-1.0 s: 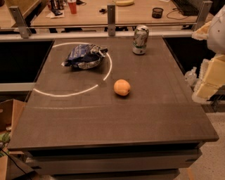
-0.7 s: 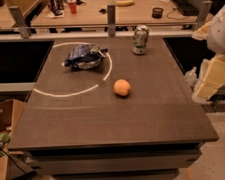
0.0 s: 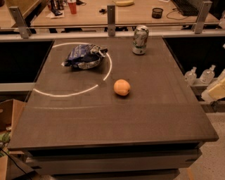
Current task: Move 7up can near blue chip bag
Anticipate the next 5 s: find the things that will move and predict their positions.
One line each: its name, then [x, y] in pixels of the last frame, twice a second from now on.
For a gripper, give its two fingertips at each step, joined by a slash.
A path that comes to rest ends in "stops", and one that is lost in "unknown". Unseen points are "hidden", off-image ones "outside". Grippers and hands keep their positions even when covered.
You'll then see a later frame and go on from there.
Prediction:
robot gripper: [204, 97]/[224, 46] [209, 97]/[224, 58] [207, 94]/[224, 62] [202, 89]/[224, 60] [196, 84]/[224, 57] [187, 81]/[219, 56] [166, 74]/[201, 52] [154, 66]/[188, 46] [142, 59]/[175, 40] [137, 54]/[169, 37] [131, 50]/[164, 34]

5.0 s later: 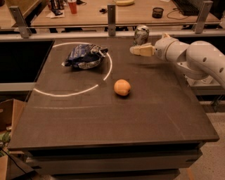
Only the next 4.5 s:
7up can: [140, 40] [140, 40] [140, 40] [138, 39] [136, 38] [133, 40] [126, 44] [119, 47] [114, 50] [110, 53]
robot gripper: [131, 50]/[164, 34] [125, 48]/[155, 34] [123, 47]/[147, 33] [125, 43]/[143, 33] [127, 40]/[139, 33] [124, 43]/[135, 36] [118, 47]/[128, 39] [111, 50]/[121, 42] [105, 54]/[115, 45] [102, 57]/[112, 47]

